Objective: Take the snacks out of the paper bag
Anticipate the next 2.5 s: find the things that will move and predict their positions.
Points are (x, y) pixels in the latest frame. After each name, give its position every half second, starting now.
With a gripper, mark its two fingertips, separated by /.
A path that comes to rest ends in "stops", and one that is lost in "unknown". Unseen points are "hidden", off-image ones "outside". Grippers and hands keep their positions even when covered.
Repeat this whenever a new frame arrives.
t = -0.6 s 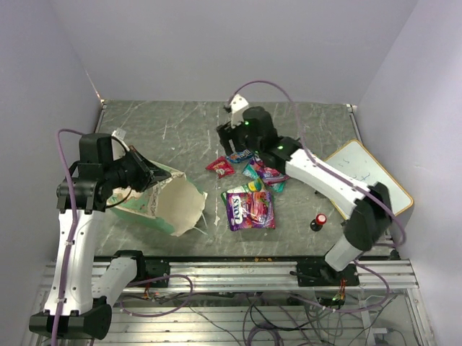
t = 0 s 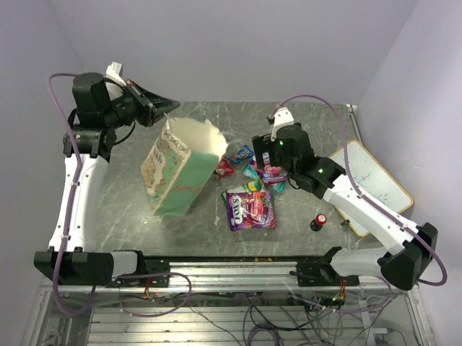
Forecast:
green paper bag: (183, 165) (195, 168) (192, 170) stops
robot's left gripper: (179, 104)/(179, 104) (170, 134)/(170, 134) (154, 157)/(164, 144) (124, 183)/(142, 162) (91, 99)/(118, 85) (93, 97)/(122, 90)
robot's right gripper: (258, 152)/(284, 143) (277, 136)/(308, 132) (271, 140)/(301, 139) (265, 152)/(294, 152) (277, 117)/(309, 116) (336, 108)/(370, 112)

